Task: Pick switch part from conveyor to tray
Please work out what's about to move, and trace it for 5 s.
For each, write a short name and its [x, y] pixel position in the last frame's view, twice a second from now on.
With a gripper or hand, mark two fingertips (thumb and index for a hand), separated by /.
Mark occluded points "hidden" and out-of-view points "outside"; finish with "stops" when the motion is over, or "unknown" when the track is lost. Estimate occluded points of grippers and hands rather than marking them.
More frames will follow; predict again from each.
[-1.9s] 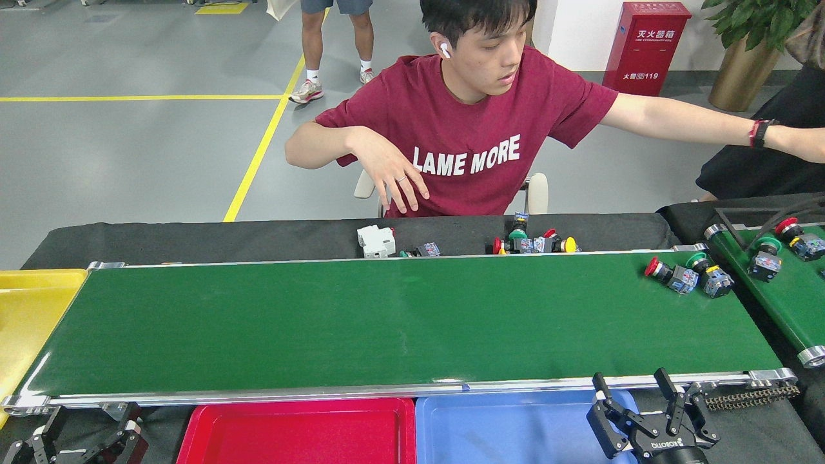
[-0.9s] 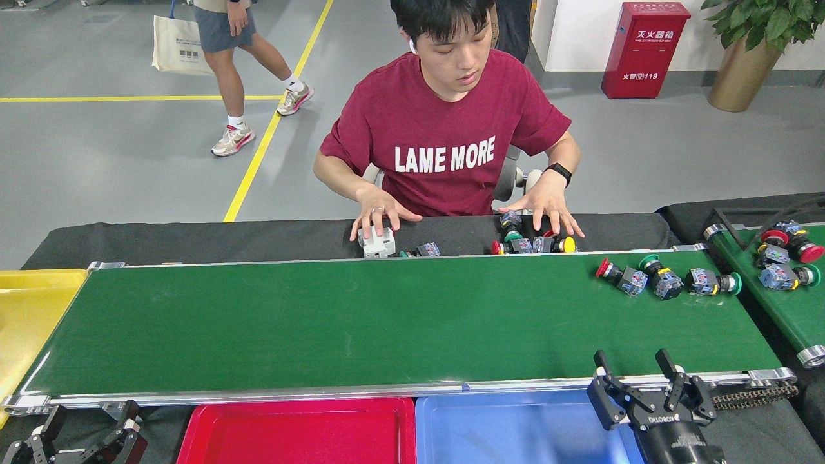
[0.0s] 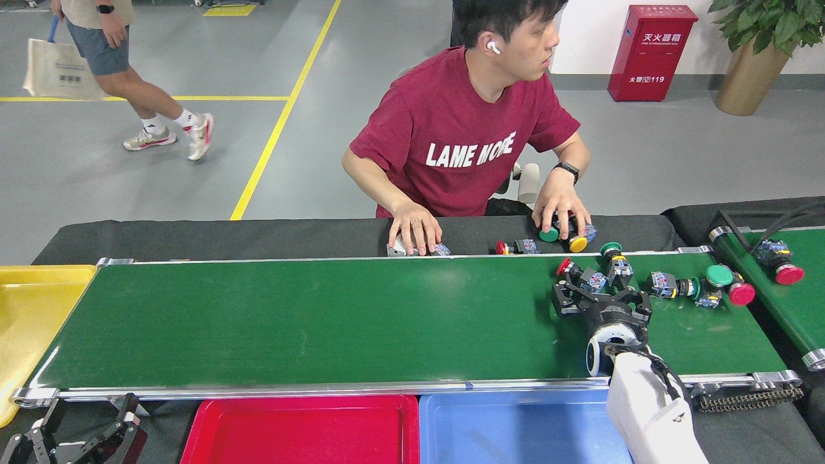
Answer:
red push-button switch: [581, 275] [553, 272] [528, 260] [467, 342] [387, 446] [373, 456] [365, 461] stops
red push-button switch: [779, 262] [751, 270] [724, 306] [698, 307] [674, 308] [647, 309] [620, 309] [593, 309] [566, 310] [542, 310] [510, 307]
green push-button switch: [616, 264] [599, 263] [572, 261] [547, 262] [524, 262] [499, 263] [474, 263] [450, 263] [426, 263] [404, 264] [377, 264]
green push-button switch: [713, 286] [694, 289] [666, 287] [639, 288] [614, 289] [587, 290] [560, 289] [534, 289] [507, 290] [482, 289] [452, 289]
white circuit breaker: [405, 246] [408, 246] [416, 241] [437, 222] hidden hidden hidden hidden [809, 275] [792, 278] [745, 285]
white circuit breaker: hidden hidden [813, 280] [794, 282] [761, 285] [725, 293] [693, 297] [666, 297] [640, 298] [617, 299] [587, 297]
green push-button switch: [436, 250] [438, 250] [438, 250] [437, 249] [437, 249] [437, 250] [437, 250] hidden hidden hidden [811, 293]
green push-button switch: [675, 286] [654, 289] [626, 287] [601, 288] [577, 289] [550, 290] [524, 290] [498, 290] [470, 291] [447, 291] [418, 290]
red push-button switch: [736, 289] [715, 301] [685, 300] [659, 301] [635, 302] [609, 302] [581, 301] [554, 301] [528, 302] [504, 294] [474, 287]
green push-button switch: [550, 228] [583, 203] [802, 130] hidden [798, 268] [762, 283] [730, 292] [704, 293] [679, 294] [656, 295] [625, 293]
yellow push-button switch: [576, 237] [609, 212] hidden hidden hidden hidden [792, 278] [752, 282] [709, 283] [688, 286] [658, 285]
red push-button switch: hidden hidden hidden hidden [812, 242] [794, 250] [775, 257] [744, 263] [708, 269] [686, 272] [657, 271]
red push-button switch: [516, 247] [519, 247] [516, 247] [517, 247] [516, 247] [516, 247] [524, 247] [535, 247] hidden hidden hidden
human hand on the left: [440, 240]/[433, 251] [443, 241]/[434, 251] [450, 236]/[434, 247] [451, 210]/[440, 226] outside outside [502, 226]/[484, 244] [555, 219]/[561, 236] outside [606, 139]/[617, 153] outside
human hand on the right: [535, 224]/[545, 232] [567, 202]/[583, 211] [782, 140]/[822, 119] outside [728, 131]/[753, 125] [592, 195]/[608, 200] [520, 231]/[528, 243] [554, 219]/[560, 234] outside [709, 143]/[730, 160] outside
robot's left gripper: [65, 402]/[131, 397] [67, 398]/[133, 393] [66, 398]/[132, 394] [66, 399]/[132, 395] [67, 399]/[133, 395] [68, 399]/[133, 395] [67, 399]/[133, 394] [66, 400]/[132, 395] [68, 400]/[134, 396] [136, 368]/[195, 374] [262, 306]/[311, 328]
robot's right gripper: [619, 281]/[569, 277] [560, 275]/[554, 275] [540, 247]/[535, 247] [466, 340]/[462, 345] [401, 422]/outside [438, 320]/[401, 360] [592, 316]/[540, 326] [624, 369]/[567, 376] [623, 346]/[565, 349] [555, 301]/[503, 301] [529, 298]/[479, 301]

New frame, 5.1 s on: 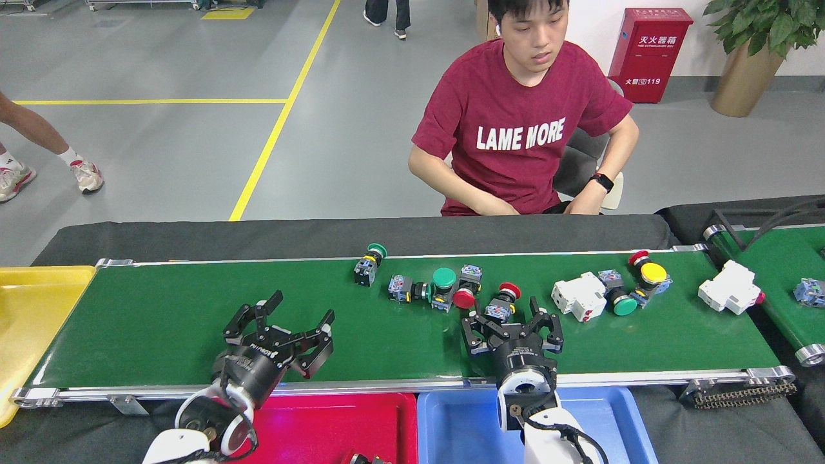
red push-button switch: [501, 305] [485, 306] [460, 293] [408, 365] [353, 436] stops
green push-button switch: [370, 264] [346, 264] [320, 266] [295, 267] [287, 267] [289, 359] [308, 441] [313, 459] stops
green push-button switch: [443, 289] [416, 289] [388, 290] [360, 290] [343, 293] [325, 294] [299, 295] [273, 297] [245, 299] [221, 298] [200, 296]
white circuit breaker: [731, 287] [704, 291] [675, 290] [647, 290] [626, 293] [607, 295] [585, 295] [560, 297] [534, 298] [509, 298] [490, 294]
white circuit breaker: [579, 296] [554, 296] [526, 295] [498, 295] [477, 298] [455, 299] [431, 300] [406, 302] [380, 303] [356, 303] [332, 302]
green push-button switch: [811, 293] [789, 295] [718, 293] [698, 295] [674, 296] [655, 299] [633, 300] [609, 302] [582, 303] [557, 302] [538, 295]
green push-button switch: [410, 290] [384, 291] [357, 293] [332, 292] [320, 290] [311, 289] [290, 291] [266, 291] [240, 292] [217, 292] [198, 289]
red push-button switch: [467, 286] [444, 287] [416, 287] [388, 289] [370, 291] [350, 292] [327, 295] [302, 296] [275, 298] [252, 297] [234, 288]
green push-button switch: [616, 293] [592, 293] [563, 291] [535, 291] [514, 293] [493, 295] [469, 296] [445, 297] [418, 299] [394, 299] [371, 298]
yellow push-button switch: [650, 284] [624, 283] [594, 282] [565, 282] [543, 284] [522, 286] [498, 287] [473, 289] [447, 290] [422, 291] [397, 291]
red push-button switch: [648, 271] [625, 271] [597, 269] [570, 270] [550, 272] [531, 273] [509, 274] [486, 275] [461, 277] [438, 277] [415, 277]
red push-button switch: hidden [810, 257] [778, 259] [745, 261] [681, 268] [665, 272] [646, 274] [623, 275] [599, 277] [576, 277] [555, 276]
yellow push-button switch: hidden hidden [816, 251] [797, 259] [767, 263] [714, 291] [691, 297] [668, 300] [642, 300] [618, 301] [594, 302]
robot's left gripper: [279, 299]/[327, 320] [292, 270]/[338, 284] [281, 266]/[327, 276] [282, 266]/[307, 270] [286, 267]/[292, 268] [278, 324]/[283, 327] [280, 445]/outside [131, 424]/[193, 432] [175, 344]/[230, 350] [181, 317]/[232, 321] [174, 305]/[224, 304]
robot's right gripper: [530, 300]/[480, 303] [490, 304]/[476, 306] [461, 288]/[458, 289] [404, 361]/[400, 366] [396, 388]/[358, 431] [498, 302]/[450, 318] [625, 345]/[568, 348] [637, 365]/[579, 366] [612, 346]/[554, 350] [523, 305]/[471, 310] [526, 302]/[476, 306]

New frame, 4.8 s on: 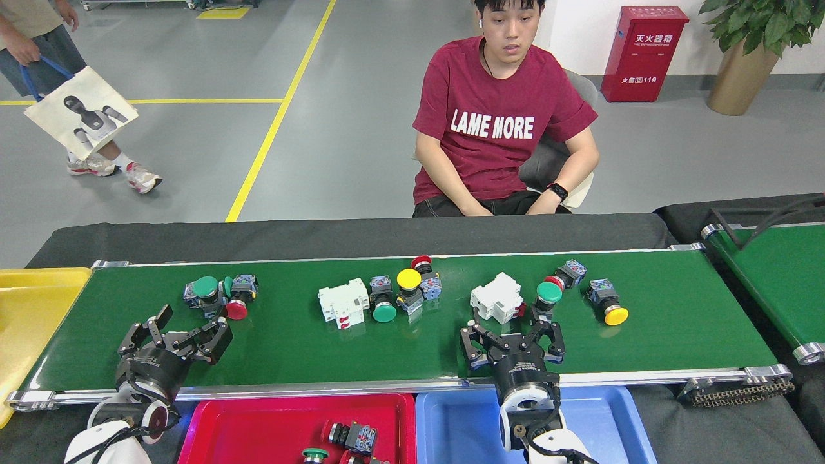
green push-button switch: [209, 298] [191, 294] [204, 368] [217, 419] hidden hidden hidden hidden hidden hidden hidden
white circuit breaker: [498, 298] [481, 290] [466, 273] [463, 262] [519, 302] [584, 373] [600, 417] [598, 430] stops
white circuit breaker: [344, 303] [320, 302] [297, 302] [273, 302] [245, 304] [217, 307] [191, 309] [168, 305] [148, 298] [143, 283] [315, 327]
green push-button switch: [545, 302] [530, 288] [518, 283] [498, 287] [467, 295] [440, 296] [414, 296] [387, 296] [362, 295] [332, 296] [306, 298]
green push-button switch: [206, 291] [189, 286] [171, 286] [149, 287] [122, 289] [92, 292] [62, 300] [47, 306] stops
red push-button switch: [241, 296] [227, 279] [208, 275] [186, 275] [159, 277] [131, 281] [106, 282] [79, 283] [57, 283] [37, 291] [36, 291]
green push-button switch: [383, 299] [359, 298] [336, 298] [312, 298] [284, 300] [256, 303] [230, 305] [207, 297] [187, 289] [182, 285] [156, 288]
yellow push-button switch: [409, 291] [385, 291] [362, 292] [338, 293] [310, 295] [282, 296] [255, 297] [230, 297] [206, 296] [180, 301] [172, 326]
red push-button switch: [427, 277] [403, 277] [382, 277] [359, 278] [333, 279] [307, 281] [282, 282] [258, 282] [235, 282] [207, 285] [182, 286]
red push-button switch: [565, 277] [545, 275] [529, 272] [512, 269] [486, 270] [457, 271] [433, 272] [409, 272] [387, 273] [359, 275] [335, 276]
yellow push-button switch: [606, 302] [582, 303] [560, 304] [537, 304] [510, 305] [484, 305] [458, 305] [432, 306] [408, 307] [378, 308] [353, 310]
robot's left gripper: [173, 308]/[224, 309] [187, 289]/[214, 288] [217, 308]/[223, 309] [219, 400]/[262, 435] [142, 399]/[199, 407] [131, 359]/[191, 363] [154, 328]/[208, 327] [144, 317]/[191, 313] [144, 305]/[152, 304] [137, 293]/[143, 293] [301, 337]/[306, 339]
robot's right gripper: [529, 307]/[477, 311] [509, 288]/[469, 293] [478, 292]/[476, 293] [460, 247]/[459, 247] [523, 313]/[522, 313] [616, 394]/[614, 395] [633, 406]/[599, 434] [584, 309]/[545, 334] [618, 304]/[568, 305] [654, 352]/[598, 356] [669, 355]/[611, 352]

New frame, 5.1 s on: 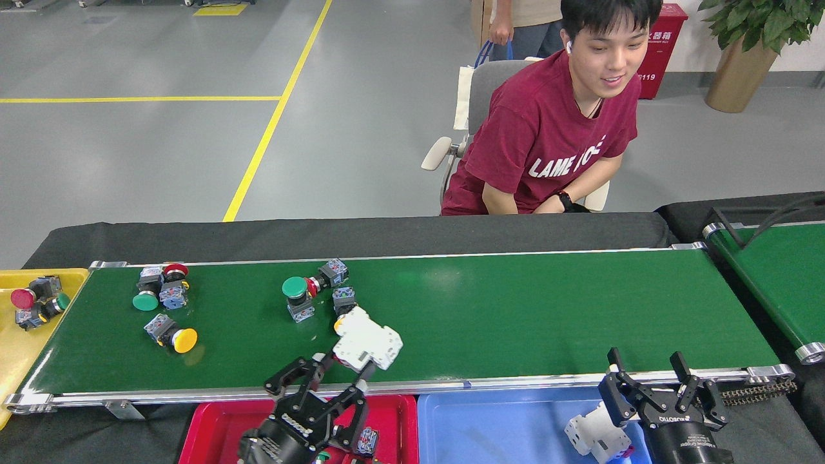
white circuit breaker: [367, 340] [520, 429] [507, 450] stops
green push-button switch: [298, 299] [268, 300] [244, 300] [217, 302] [185, 304] [156, 305] [152, 300] [232, 403] [272, 444] [268, 449] [267, 449]
green push-button switch: [43, 311] [40, 312] [41, 312] [40, 313] [33, 316] [26, 312] [19, 316] stops
red push-button switch: [36, 291] [34, 293] [36, 291] [36, 291] [30, 294] stops
green push-button switch: [148, 289] [120, 290] [97, 290] [73, 290] [44, 316] [18, 336] [10, 340] [18, 343] stops
yellow push-button switch: [170, 334] [141, 335] [116, 335] [90, 336] [55, 339] [12, 361] [5, 381] stops
red push-button switch: [174, 286] [147, 287] [124, 287] [100, 287] [70, 290] [50, 305] stops
red push-button switch: [327, 276] [299, 277] [276, 278] [252, 280] [222, 281] [194, 283] [172, 282] [147, 285] [123, 285] [100, 284] [75, 287]
yellow push-button switch: [346, 311] [317, 312] [291, 313] [266, 313] [236, 316] [211, 312] [197, 296] [183, 295] [161, 296] [137, 296] [111, 296]
robot's left gripper: [350, 350]/[355, 353] [479, 418]/outside [352, 397]/[405, 425] [130, 398]/[191, 401] [119, 326]/[174, 322] [139, 311]/[190, 305] [164, 295]/[169, 294] [235, 361]/[259, 376] [239, 406]/[287, 438] [120, 399]/[185, 398] [116, 347]/[177, 346]
robot's right gripper: [670, 356]/[612, 353] [668, 362]/[610, 360] [667, 363]/[610, 361] [666, 363]/[609, 361] [667, 360]/[609, 358] [666, 360]/[608, 358] [651, 359]/[595, 361] [650, 364]/[594, 366] [650, 369]/[594, 371] [644, 370]/[589, 374] [657, 360]/[600, 361]

